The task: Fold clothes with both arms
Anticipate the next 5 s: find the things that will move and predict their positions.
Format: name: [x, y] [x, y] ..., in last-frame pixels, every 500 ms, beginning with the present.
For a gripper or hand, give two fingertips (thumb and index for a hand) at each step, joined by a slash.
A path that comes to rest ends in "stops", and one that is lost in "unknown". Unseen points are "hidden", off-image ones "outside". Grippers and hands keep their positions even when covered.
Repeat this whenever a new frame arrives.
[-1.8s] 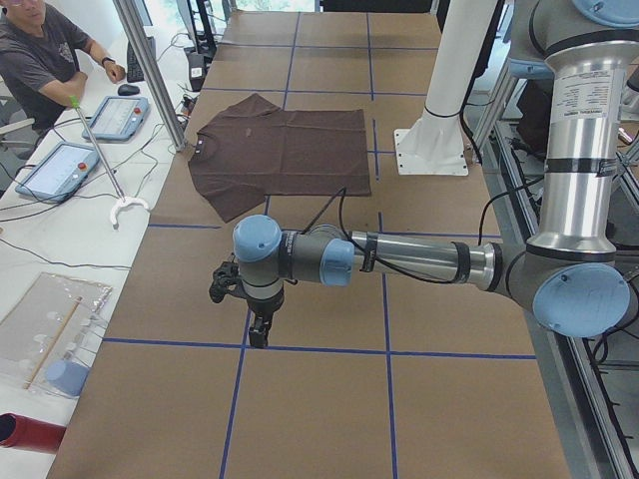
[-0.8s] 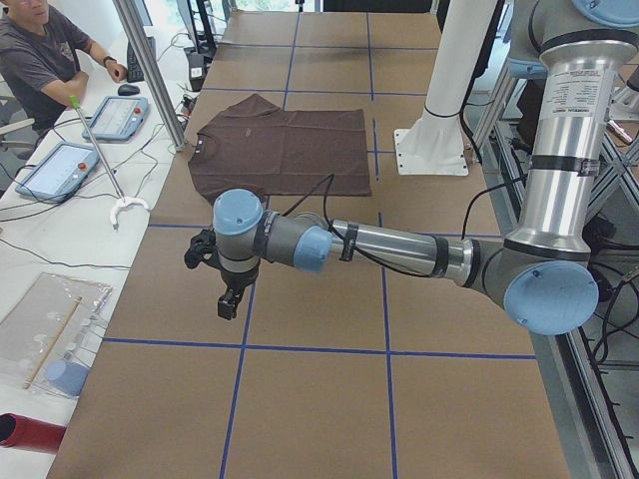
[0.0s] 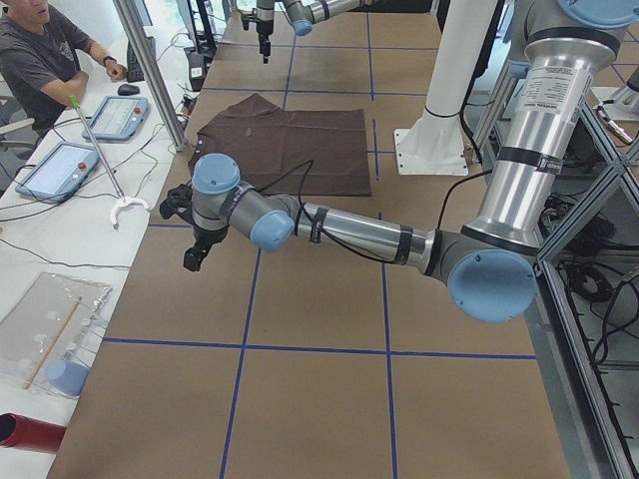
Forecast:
robot's left gripper: [197, 269]/[218, 243] [194, 262]/[214, 236] [193, 260]/[213, 235] [192, 257]/[211, 232] [192, 256]/[210, 230] [191, 256]/[210, 230] [191, 256]/[210, 230] [191, 256]/[210, 230] [191, 255]/[209, 229] [204, 230]/[217, 204] [221, 212]/[226, 190]
robot's right gripper: [267, 62]/[263, 53] [258, 82]/[256, 72] [254, 94]/[253, 84] [256, 99]/[255, 89] [257, 99]/[256, 92] [255, 97]/[255, 97] [247, 96]/[247, 96] [244, 114]/[244, 114] [248, 123]/[247, 119] [254, 116]/[255, 106] [264, 90]/[264, 81]

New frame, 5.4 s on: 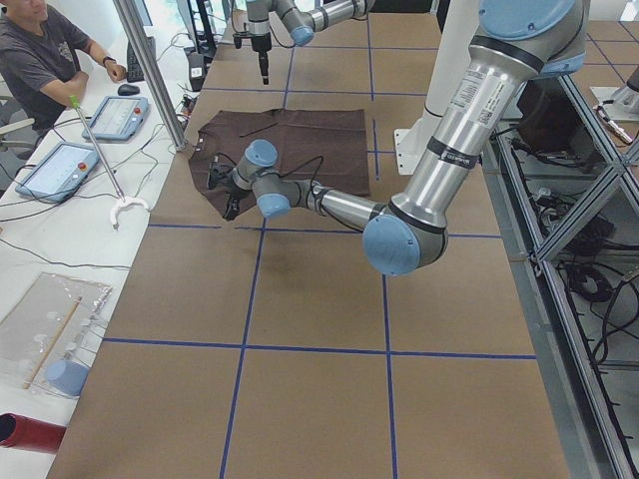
robot's left gripper: [228, 218]/[230, 196] [230, 220]/[232, 200] [228, 225]/[230, 205] [226, 225]/[228, 206] [226, 223]/[228, 208] [226, 216]/[226, 213] [226, 206]/[226, 205] [228, 168]/[228, 167] [233, 157]/[233, 157] stops

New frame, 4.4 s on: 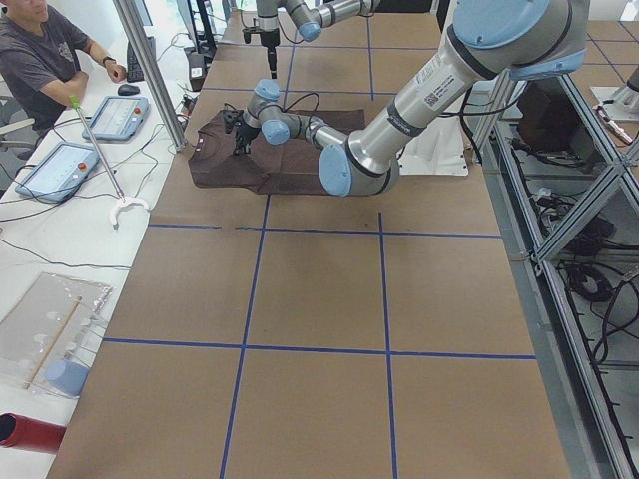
robot's left gripper: [236, 155]/[236, 155] [236, 153]/[235, 152] [238, 155]/[237, 146] [258, 163]/[259, 144] [279, 169]/[283, 149] [291, 164]/[295, 144] stops
robot's right gripper: [275, 79]/[274, 71] [275, 79]/[274, 70] [275, 79]/[275, 71] [291, 80]/[291, 72] [319, 91]/[321, 82] [345, 111]/[348, 102] [356, 116]/[358, 106] [358, 116]/[360, 107] [360, 116]/[361, 112] stops

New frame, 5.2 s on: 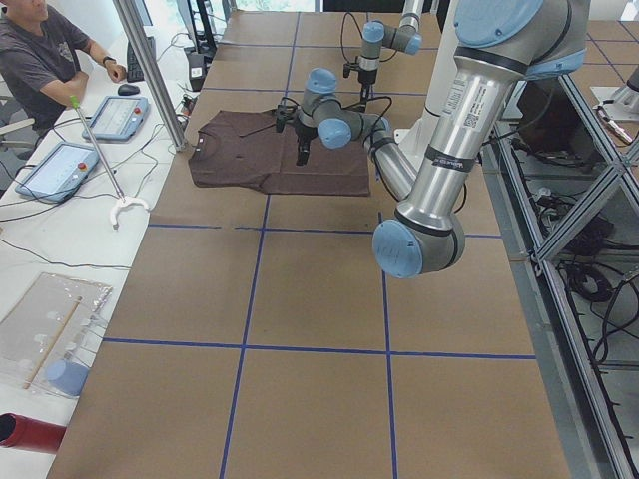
dark brown T-shirt: [282, 152] [282, 151] [282, 151] [283, 151] [283, 151] [283, 150] [285, 150] [296, 148] [308, 147] [307, 147] [296, 148]
robot's left gripper: [309, 166]/[308, 145] [354, 183]/[345, 165] [369, 195]/[359, 178] [371, 199]/[362, 183] [369, 198]/[362, 187] [366, 195]/[365, 192] [366, 187]/[366, 187] [379, 170]/[378, 170] [398, 155]/[398, 154] [388, 149]/[388, 148] [339, 155]/[339, 155]
robot's right gripper: [363, 111]/[363, 111] [362, 109]/[362, 108] [362, 108]/[362, 108] [361, 108]/[361, 108] [361, 108]/[361, 108] [360, 107]/[360, 107] [359, 105]/[359, 105] [369, 91]/[369, 91] [384, 81]/[384, 81] [367, 81]/[367, 81] [328, 78]/[328, 78]

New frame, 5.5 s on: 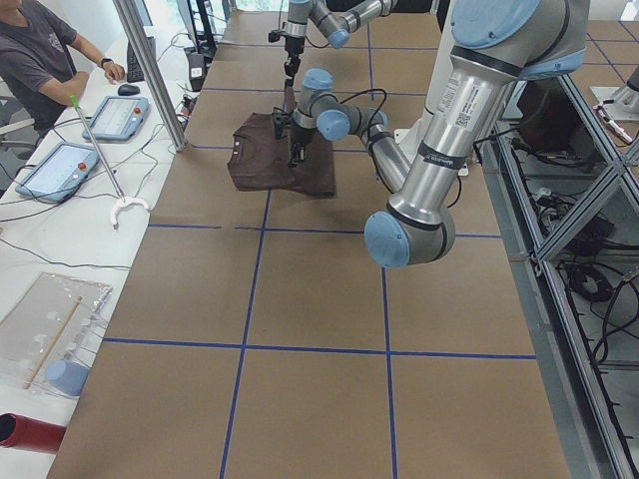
dark brown T-shirt: [285, 150] [280, 151] [276, 152] [275, 152] [275, 153] [275, 153] [275, 153] [275, 153] [275, 153] [284, 149] [296, 143]
person's hand with wristwatch: [112, 81]/[120, 80] [111, 81]/[119, 80] [108, 78]/[116, 77] [85, 44]/[87, 39] [65, 14]/[62, 6] [65, 10]/[62, 3] [65, 8]/[62, 1] [63, 8]/[59, 1] stops
robot's left gripper: [293, 166]/[293, 166] [260, 176]/[260, 176] [245, 184]/[245, 183] [243, 181]/[243, 180] [242, 178]/[242, 174] [243, 179]/[240, 162] [243, 177]/[240, 157] [245, 173]/[242, 153] stops
robot's right gripper: [291, 86]/[291, 86] [268, 92]/[268, 92] [257, 96]/[258, 96] [255, 97]/[255, 97] [255, 98]/[255, 98] [256, 100]/[262, 93] [279, 107]/[285, 99] [308, 113]/[312, 105] [312, 115]/[314, 110] [311, 112]/[311, 111] [322, 110]/[322, 110]

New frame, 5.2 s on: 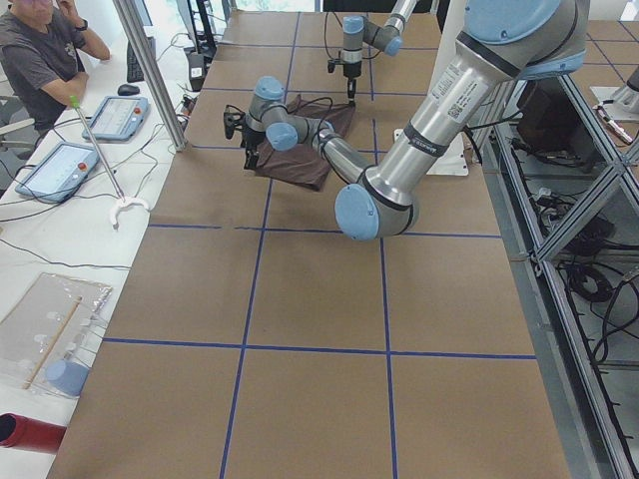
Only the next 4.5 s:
dark brown T-shirt: [302, 141] [329, 133] [354, 127] [354, 127] [354, 127] [354, 127] [352, 128] [349, 130] [342, 134] [329, 142]
robot's left gripper: [246, 169]/[243, 149] [247, 170]/[245, 150] [261, 165]/[258, 145] [318, 165]/[311, 146] [355, 169]/[344, 154] [355, 173]/[346, 160] [352, 172]/[348, 166] [344, 168]/[344, 167] [315, 169]/[315, 169] [268, 168]/[268, 168]
robot's right gripper: [347, 107]/[347, 107] [401, 99]/[401, 99] [406, 100]/[407, 95] [373, 93]/[377, 89] [353, 86]/[359, 84] stops

